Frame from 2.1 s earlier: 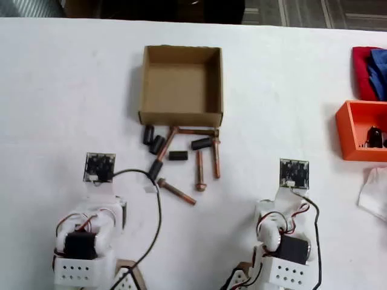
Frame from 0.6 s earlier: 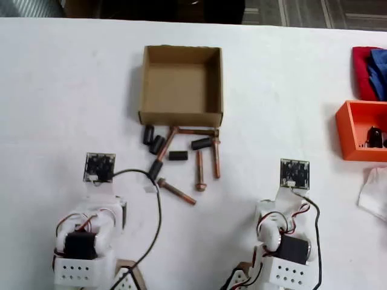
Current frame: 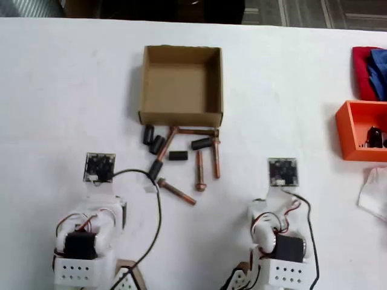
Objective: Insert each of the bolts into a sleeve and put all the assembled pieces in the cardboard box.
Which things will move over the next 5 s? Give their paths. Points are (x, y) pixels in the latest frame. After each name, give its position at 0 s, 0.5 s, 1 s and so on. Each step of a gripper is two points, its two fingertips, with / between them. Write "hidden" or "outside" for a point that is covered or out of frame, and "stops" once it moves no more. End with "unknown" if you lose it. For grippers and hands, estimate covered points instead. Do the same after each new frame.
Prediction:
right gripper: (261, 202)/(267, 202) (247, 201)/(253, 200) (246, 187)/(253, 186) (238, 164)/(243, 161) (216, 159)/(221, 152) (195, 154)/(199, 143) (181, 164)/(184, 148) (177, 163)/(181, 146) (172, 164)/(175, 146) (176, 165)/(178, 148) (177, 161)/(178, 150)

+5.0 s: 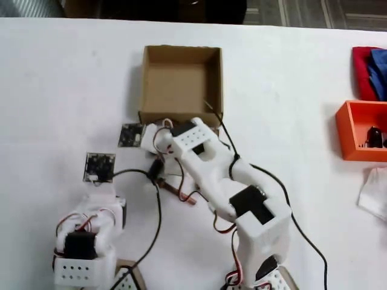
left gripper: (111, 211)/(105, 211) (111, 211)/(105, 211) (111, 211)/(105, 211) (111, 211)/(105, 211) (111, 211)/(105, 211) (111, 211)/(105, 211) (111, 211)/(105, 211) (111, 211)/(105, 211) (115, 212)/(109, 212) (124, 208)/(118, 206) (100, 170)/(94, 169)
right gripper: (177, 161)/(178, 150) (175, 159)/(177, 148) (180, 154)/(185, 145) (198, 147)/(205, 140) (216, 149)/(226, 143) (238, 165)/(247, 160) (257, 170)/(267, 165) (265, 141)/(277, 137) (266, 148)/(278, 144) (267, 154)/(279, 150) (267, 156)/(279, 152)

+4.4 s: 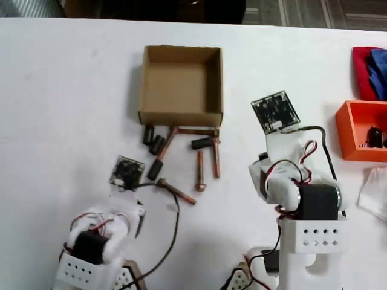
left gripper: (129, 215)/(123, 213) (105, 178)/(99, 176) (81, 140)/(75, 139) (73, 120)/(66, 117) (128, 165)/(115, 157) (168, 182)/(150, 172) (188, 178)/(165, 169) (198, 181)/(170, 172) (188, 171)/(159, 162) (168, 158)/(141, 155) (177, 191)/(152, 181)
right gripper: (267, 153)/(279, 149) (267, 155)/(279, 151) (268, 157)/(280, 153) (269, 159)/(281, 155) (274, 161)/(286, 157) (283, 163)/(295, 160) (291, 164)/(303, 163) stops

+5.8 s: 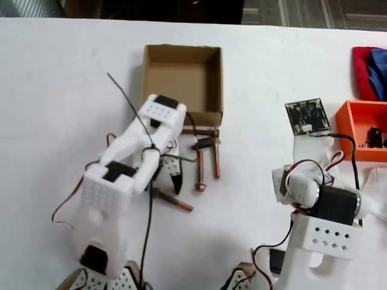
copper bolt: (172, 199) (172, 199) (172, 199) (172, 199) (172, 199) (169, 201) (165, 205) (160, 208) (154, 212) (145, 198) (106, 176)
left gripper: (178, 194)/(152, 181) (178, 189)/(151, 180) (176, 196)/(147, 192) (183, 202)/(152, 200) (188, 202)/(158, 204) (182, 204)/(158, 206) (171, 206)/(158, 206) (162, 208)/(155, 207) (156, 213)/(149, 211) (147, 197)/(141, 196) (109, 173)/(102, 172)
right gripper: (290, 166)/(302, 164) (290, 166)/(302, 164) (290, 166)/(302, 164) (290, 166)/(302, 164) (290, 166)/(302, 164) (290, 166)/(302, 164) (290, 166)/(302, 164) (290, 166)/(302, 164) (290, 166)/(302, 164) (290, 166)/(302, 164) (293, 147)/(305, 146)

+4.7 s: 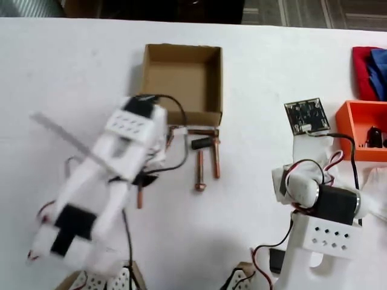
copper bolt: (140, 187) (83, 169) (89, 161) (96, 153) (105, 150) (115, 146) (115, 146) (115, 146) (115, 146) (117, 147) (120, 141)
left gripper: (143, 186)/(137, 184) (86, 164)/(79, 164) (93, 159)/(86, 159) (99, 155)/(92, 153) (109, 148)/(102, 146) (119, 141)/(112, 139) (119, 142)/(112, 140) (119, 143)/(112, 141) (120, 143)/(112, 142) (122, 143)/(114, 142) (126, 135)/(119, 133)
right gripper: (290, 166)/(302, 164) (294, 135)/(307, 134) (271, 132)/(284, 131) (249, 129)/(261, 129) (253, 131)/(265, 130) (257, 133)/(268, 132) stops

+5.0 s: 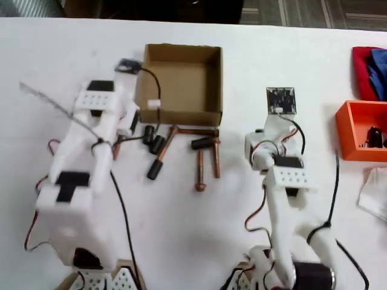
black sleeve: hidden (261, 139) (209, 139) (211, 140) (218, 137) (220, 137) (222, 130) stops
copper bolt: (120, 141) hidden (171, 82) (185, 77) (204, 81) (216, 96) (203, 97) (206, 95) (207, 96) (209, 100) (209, 105)
left gripper: (126, 135)/(119, 133) (138, 106)/(131, 104) (177, 79)/(169, 77) (194, 71)/(185, 69) (215, 74)/(206, 71) (226, 89)/(216, 83) (215, 88)/(204, 85) (217, 87)/(207, 84) (218, 88)/(208, 85) (221, 91)/(211, 88) (221, 95)/(210, 92)
right gripper: (259, 130)/(270, 130) (253, 137)/(266, 136) (203, 137)/(215, 132) (204, 138)/(217, 134) (211, 134)/(223, 129) (212, 134)/(225, 129) (215, 127)/(228, 123) (215, 125)/(227, 121) stops

